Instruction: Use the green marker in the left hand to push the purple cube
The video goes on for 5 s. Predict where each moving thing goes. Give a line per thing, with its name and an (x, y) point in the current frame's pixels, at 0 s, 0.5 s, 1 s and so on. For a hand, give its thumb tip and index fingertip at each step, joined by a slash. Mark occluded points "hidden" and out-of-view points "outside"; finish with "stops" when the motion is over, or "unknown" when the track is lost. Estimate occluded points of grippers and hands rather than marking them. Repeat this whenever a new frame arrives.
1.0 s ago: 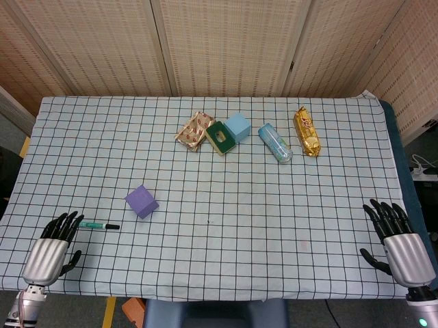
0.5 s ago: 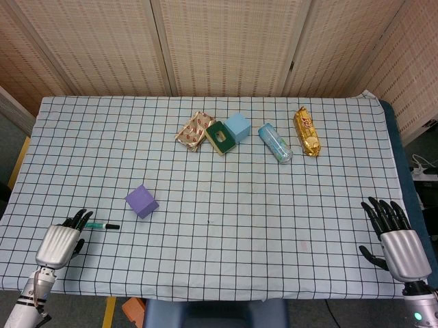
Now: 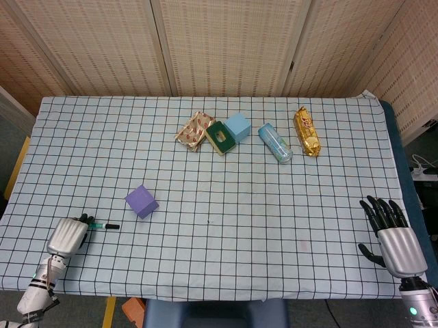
green marker: (97, 225) (94, 228) (94, 222) (88, 211) (92, 197) (109, 193) (125, 197) (139, 211) (141, 219) (116, 231) (121, 232)
purple cube: (142, 202) (142, 202) (142, 202) (142, 202) (142, 202) (145, 204) (154, 211) (166, 227) (172, 234) stops
left robot hand: (86, 233)/(92, 218) (87, 231)/(92, 218) (85, 225)/(90, 213) (80, 215)/(82, 203) (84, 203)/(86, 190) (101, 198)/(105, 185) (117, 201)/(122, 189) (131, 214)/(136, 202) (132, 222)/(137, 210) (107, 235)/(112, 223) (112, 236)/(116, 223)
right robot hand: (359, 245)/(361, 202) (360, 244)/(361, 201) (359, 245)/(359, 202) (360, 246)/(360, 203) (362, 245)/(362, 202) (364, 245)/(364, 201) (364, 245)/(365, 201) (364, 247)/(365, 203) (364, 250)/(365, 205) (364, 252)/(364, 206) (361, 256)/(360, 210)

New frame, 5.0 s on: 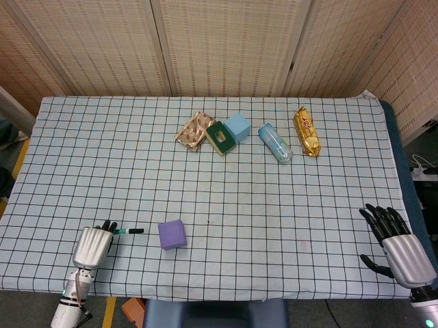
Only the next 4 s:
green marker: (121, 232) (138, 232) (166, 228) (188, 235) (205, 244) (184, 239) (134, 236) (124, 227) (120, 221)
purple cube: (172, 234) (172, 234) (198, 237) (218, 250) (232, 264) stops
left robot hand: (112, 236)/(116, 223) (129, 236)/(133, 223) (157, 232)/(161, 219) (179, 238)/(184, 225) (196, 247)/(202, 235) (176, 242)/(180, 230) (127, 241)/(132, 227) (111, 241)/(119, 219) (94, 247)/(100, 214)
right robot hand: (361, 256)/(360, 210) (365, 256)/(365, 210) (364, 256)/(363, 209) (368, 256)/(370, 209) (370, 258)/(372, 211) (370, 259)/(371, 212) (366, 259)/(365, 212) stops

